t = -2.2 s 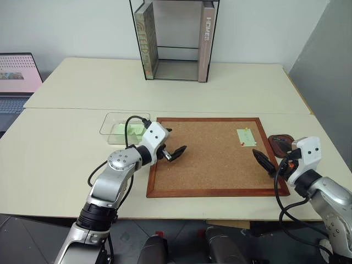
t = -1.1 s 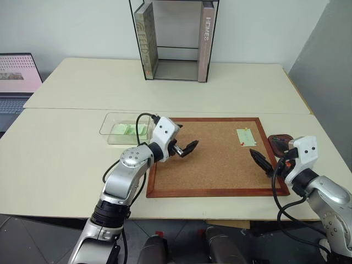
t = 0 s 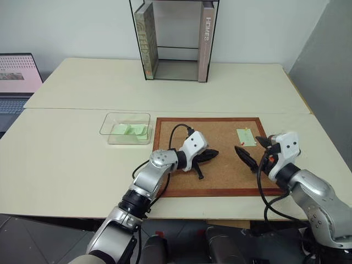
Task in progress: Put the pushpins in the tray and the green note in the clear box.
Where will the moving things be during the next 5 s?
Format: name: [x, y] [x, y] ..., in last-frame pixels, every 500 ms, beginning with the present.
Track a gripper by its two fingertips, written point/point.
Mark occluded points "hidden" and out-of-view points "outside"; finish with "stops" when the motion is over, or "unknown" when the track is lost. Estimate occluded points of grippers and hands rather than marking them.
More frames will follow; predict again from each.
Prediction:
left gripper: [218, 151]/[219, 152] [219, 157]/[220, 158] [218, 158]/[219, 159] [217, 159]/[218, 160] [218, 159]/[219, 160] stops
right gripper: [234, 146]/[256, 137] [236, 133]/[253, 128] [240, 128]/[249, 127] [242, 129]/[245, 128] [248, 123]/[250, 122] [259, 123]/[261, 122] [283, 144]/[285, 143] [278, 150]/[285, 144] [267, 147]/[275, 143] [257, 144]/[264, 142] [254, 141]/[257, 140]

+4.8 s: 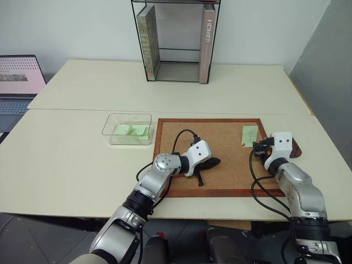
green paper note: [250, 136] [250, 136] [250, 136] [250, 136] [250, 136] [250, 136] [250, 136] [250, 136] [253, 131] [253, 127] [252, 119]
left gripper: [220, 160]/[221, 161] [220, 160]/[221, 161] [220, 160]/[221, 161] [219, 160]/[220, 161] [220, 160]/[221, 161] [220, 160]/[221, 161] [220, 160]/[221, 161] [220, 160]/[221, 161] [219, 153]/[220, 155] [221, 142]/[223, 147] [232, 137]/[240, 147]
right gripper: [253, 143]/[257, 142] [256, 139]/[258, 138] [267, 132]/[269, 131] [284, 144]/[286, 142] [279, 141]/[289, 135] [265, 142]/[273, 138] [252, 143]/[257, 141] [241, 144]/[244, 143] [241, 137]/[243, 135] [240, 131]/[242, 129] [238, 120]/[240, 118]

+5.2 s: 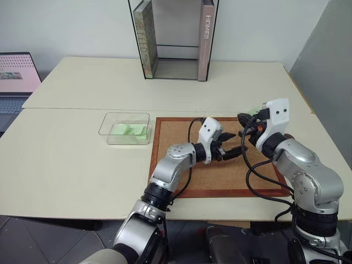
green paper note: [252, 116] [249, 118] [247, 121] [247, 122] [246, 126] [242, 128] [238, 126] [238, 125] [237, 123] [178, 119] [131, 120]
left gripper: [236, 135]/[247, 147] [234, 129]/[245, 139] [234, 127]/[243, 134] [237, 129]/[241, 133] [239, 132]/[239, 134] [235, 134]/[236, 135] [231, 131]/[232, 132] [231, 131]/[231, 132] [230, 129]/[231, 130] [171, 125]/[172, 126] [124, 124]/[125, 125]
right gripper: [238, 116]/[240, 114] [234, 116]/[237, 114] [234, 117]/[236, 115] [233, 117]/[236, 115] [247, 116]/[249, 114] [274, 128]/[277, 126] [284, 146]/[287, 144] [280, 141]/[286, 138] [278, 131]/[296, 129] [235, 138]/[252, 123] [205, 148]/[215, 125]

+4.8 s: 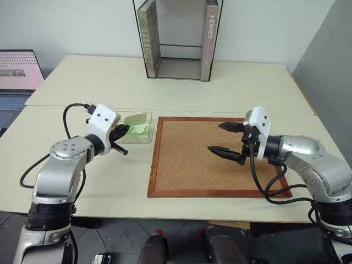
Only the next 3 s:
green paper note: [135, 120] [126, 117] [125, 113] [121, 117] [120, 120] [124, 123] [127, 126]
left gripper: [128, 125]/[130, 127] [119, 122]/[121, 123] [117, 117]/[121, 119] [111, 116]/[125, 124] [113, 114]/[133, 126] [127, 112]/[145, 123] [142, 109]/[157, 121]
right gripper: [207, 147]/[218, 125] [202, 148]/[211, 125] [200, 147]/[209, 125] [200, 147]/[209, 124] [202, 146]/[211, 124] [209, 146]/[219, 124] [215, 146]/[226, 124]

